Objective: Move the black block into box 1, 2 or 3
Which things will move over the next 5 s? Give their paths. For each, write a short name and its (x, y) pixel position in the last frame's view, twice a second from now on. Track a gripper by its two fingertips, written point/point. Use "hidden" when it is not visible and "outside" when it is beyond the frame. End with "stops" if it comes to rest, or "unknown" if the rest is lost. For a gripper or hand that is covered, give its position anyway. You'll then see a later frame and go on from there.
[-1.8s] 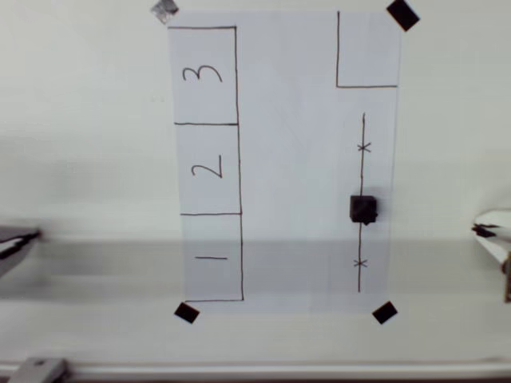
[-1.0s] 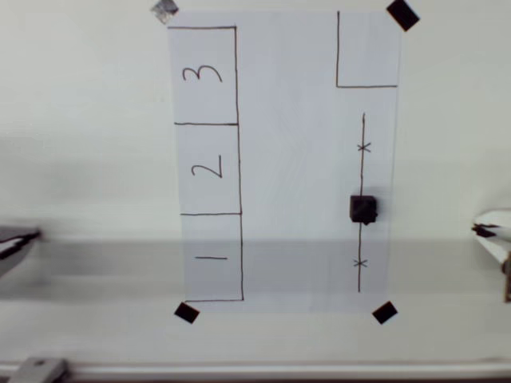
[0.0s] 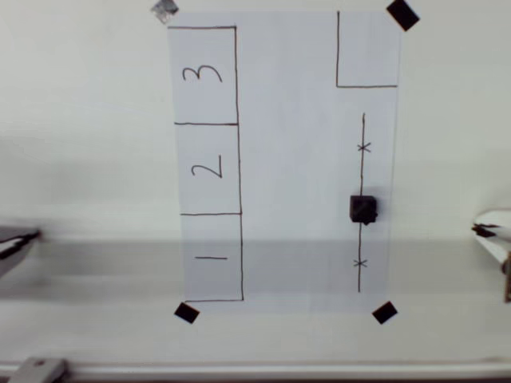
gripper: (476, 222)/(476, 222) (476, 222)/(476, 222) (476, 222)/(476, 222) (476, 222)/(476, 222) (476, 222)/(476, 222) (476, 222)/(476, 222) (476, 222)/(476, 222) (475, 222)/(475, 223) (481, 223)/(480, 224) (478, 233)/(477, 239) (439, 245)/(439, 257)

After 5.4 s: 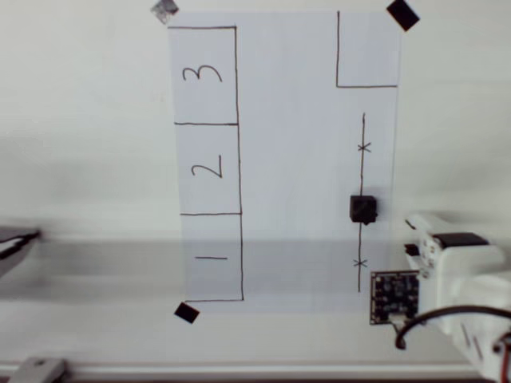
black block: (363, 209) (363, 209) (363, 209) (363, 209) (363, 209) (363, 209) (362, 213) (353, 223) (320, 235) (285, 229) (268, 208)
gripper: (408, 237)/(408, 256) (391, 227)/(392, 259) (379, 219)/(381, 264) (365, 223)/(367, 267) (354, 222)/(355, 266) (363, 219)/(366, 262) (364, 218)/(365, 241) (355, 225)/(355, 239) (322, 237)/(321, 253) (286, 233)/(284, 250) (258, 193)/(254, 210)

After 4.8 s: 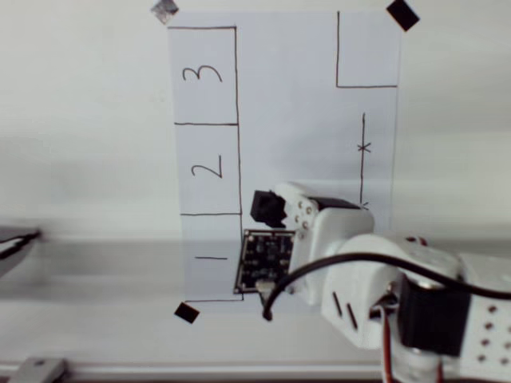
black block: (268, 208) hidden hidden hidden hidden hidden (203, 70) stops
gripper: (271, 209)/(268, 226) (242, 158)/(237, 174) (244, 103)/(239, 119) (218, 86)/(212, 103) (211, 84)/(205, 100) (212, 84)/(206, 100) (212, 84)/(199, 119) (223, 88)/(209, 123) (226, 116)/(208, 159) (267, 176)/(253, 225) (329, 229)/(320, 281)

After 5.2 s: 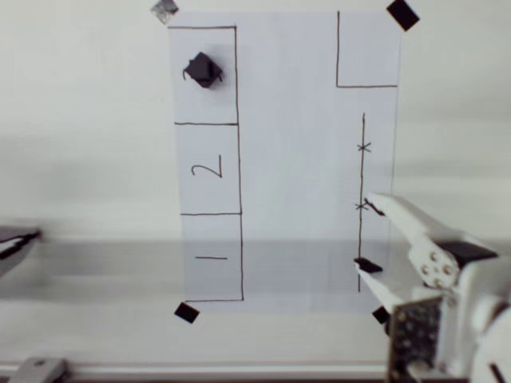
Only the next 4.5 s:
gripper: (359, 246)/(353, 298) (414, 258)/(411, 309) (440, 249)/(438, 297) (439, 243)/(438, 289) (432, 234)/(432, 276) (443, 228)/(443, 231) (473, 222)/(473, 222) stops

